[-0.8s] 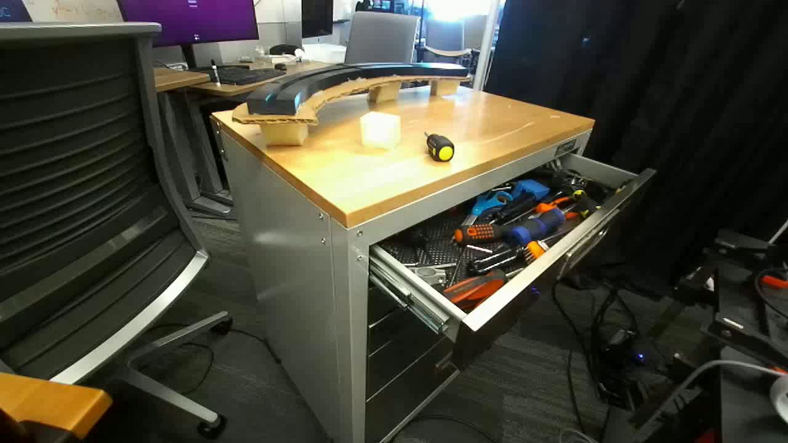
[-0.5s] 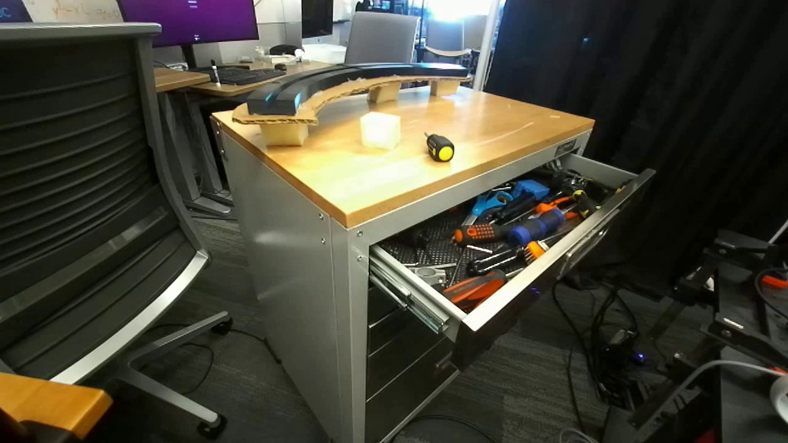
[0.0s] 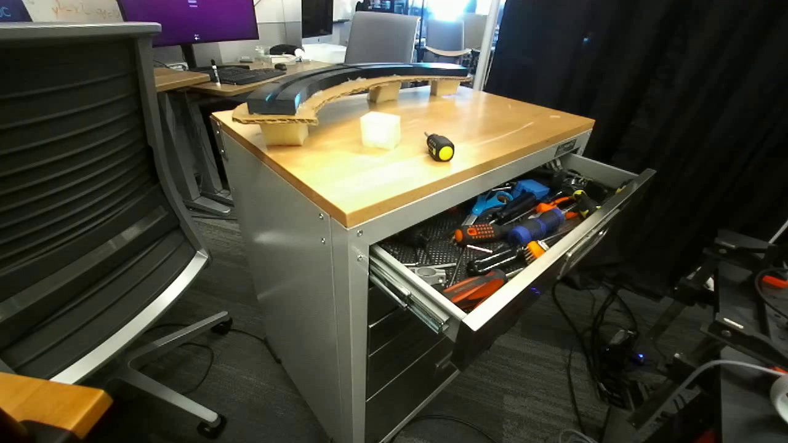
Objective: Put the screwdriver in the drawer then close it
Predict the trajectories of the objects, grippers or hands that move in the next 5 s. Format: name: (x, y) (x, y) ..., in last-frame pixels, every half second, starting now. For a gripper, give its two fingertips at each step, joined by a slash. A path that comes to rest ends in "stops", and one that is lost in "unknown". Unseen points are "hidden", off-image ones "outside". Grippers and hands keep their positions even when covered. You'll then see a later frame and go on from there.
black and yellow screwdriver: (438, 146) (438, 146) (434, 146) (429, 145) (425, 144) hidden hidden hidden hidden (529, 160) (522, 181)
black robot gripper: outside (603, 63)/(621, 70) (526, 93)/(557, 94) (443, 125)/(489, 120) (373, 152)/(430, 143) (388, 148)/(433, 141) (403, 144)/(435, 140) (422, 143)/(445, 142) (458, 154)/(482, 155) (493, 166)/(519, 167) (535, 190)/(560, 190)

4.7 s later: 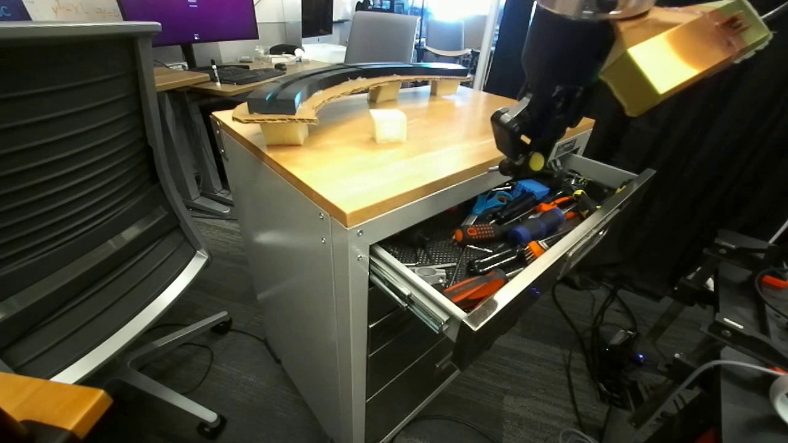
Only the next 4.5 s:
black and yellow screwdriver: (529, 160) (516, 199) (502, 238) (496, 253) (496, 253) (472, 239) (447, 223) hidden hidden hidden
tool drawer with black front: (512, 249) (512, 249) (512, 249) (512, 249) (512, 249) (489, 241) (466, 231) (458, 226) stops
black robot gripper: (510, 171)/(537, 174) (558, 206)/(580, 204) (606, 242)/(623, 234) (605, 273)/(619, 269) (570, 303)/(584, 306) (507, 278)/(518, 282) (458, 244)/(468, 248) (440, 214)/(449, 220) (464, 204)/(474, 211) (480, 213)/(491, 219)

